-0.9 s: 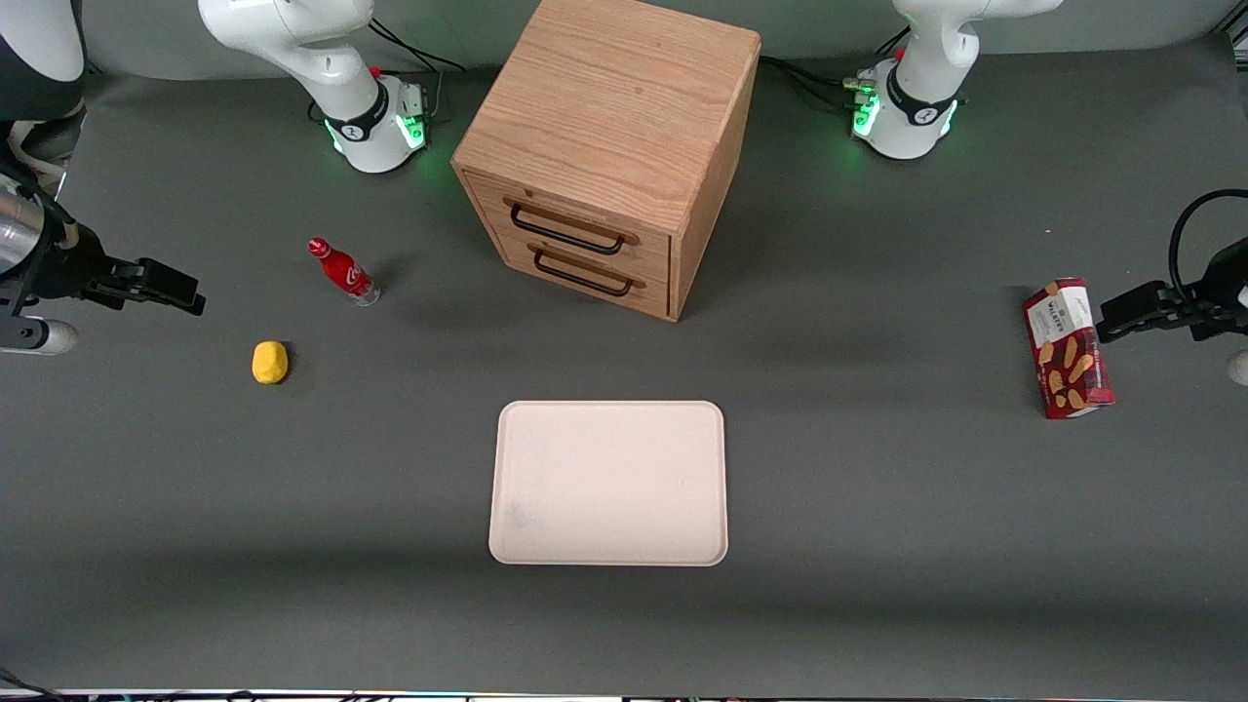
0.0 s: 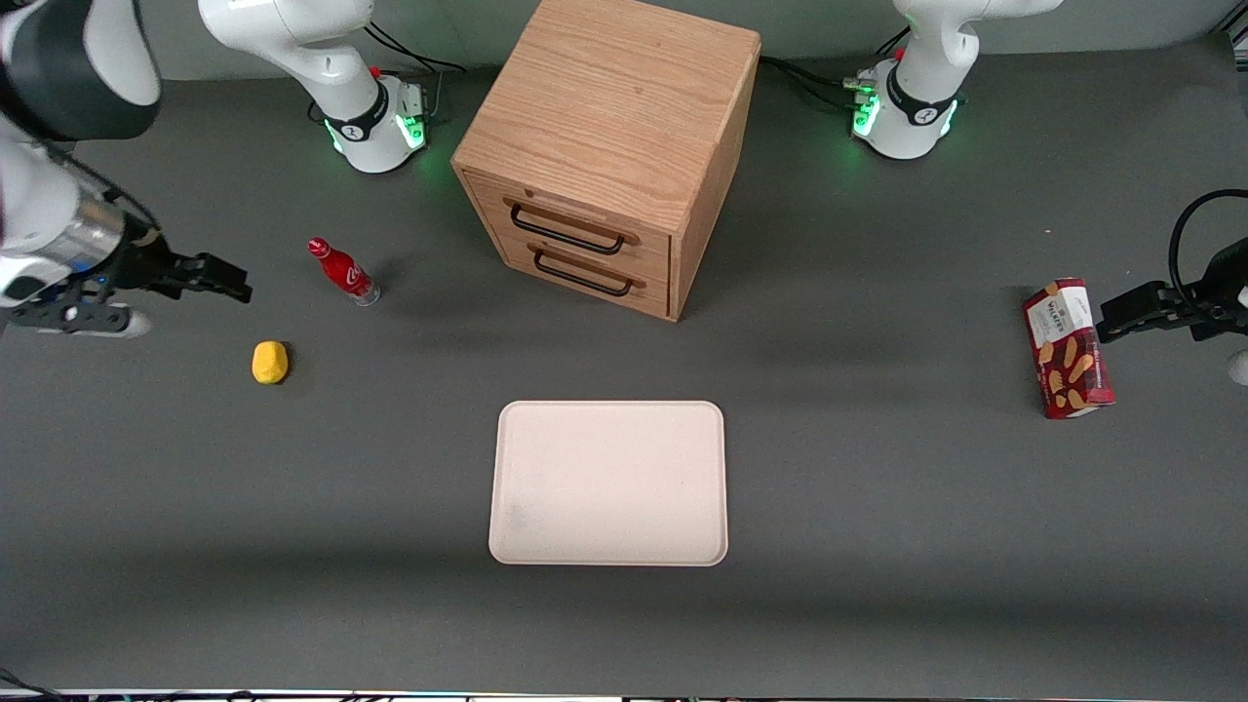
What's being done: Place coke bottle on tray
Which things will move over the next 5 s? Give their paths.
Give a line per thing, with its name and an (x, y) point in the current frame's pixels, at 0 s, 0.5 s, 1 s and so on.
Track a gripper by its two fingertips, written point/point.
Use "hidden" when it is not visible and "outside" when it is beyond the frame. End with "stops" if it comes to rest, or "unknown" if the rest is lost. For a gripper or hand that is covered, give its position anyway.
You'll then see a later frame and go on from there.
red coke bottle: (345, 271) (345, 271) (345, 271) (345, 271) (345, 271) (345, 271) (343, 273) (323, 287) (305, 303) (313, 351) (356, 423)
gripper: (182, 295)/(247, 298) (269, 268)/(322, 266) (299, 260)/(350, 256) (304, 255)/(355, 250) (302, 255)/(353, 249) (315, 255)/(345, 252) (320, 255)/(338, 253) (307, 264)/(326, 262) (272, 283)/(294, 280) (272, 326)/(296, 322) (307, 406)/(332, 401)

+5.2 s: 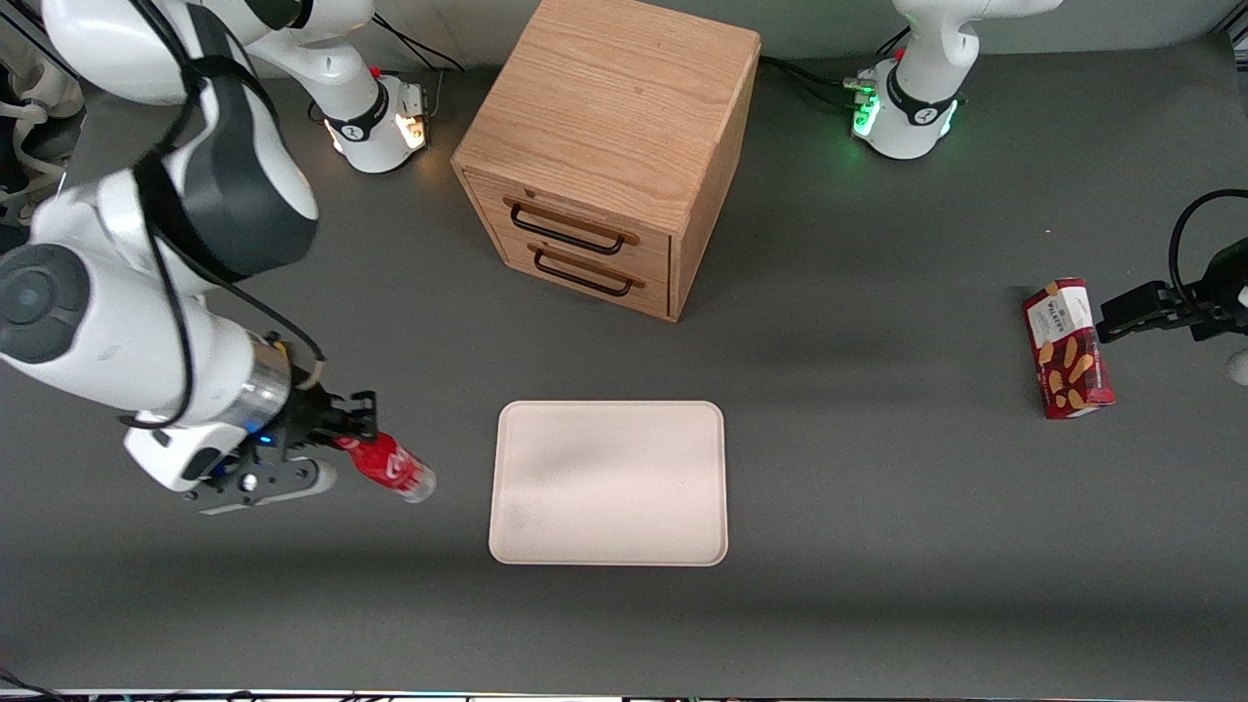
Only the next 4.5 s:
red coke bottle: (386, 462) (485, 504) (496, 505) (505, 505) stops
gripper: (353, 444)/(377, 439) (457, 486)/(480, 482) (474, 492)/(495, 488) (481, 489)/(501, 486) (462, 495)/(511, 487) (436, 501)/(499, 493) (299, 450)/(370, 450) (165, 350)/(235, 350) (141, 306)/(214, 306) (129, 296)/(200, 300)

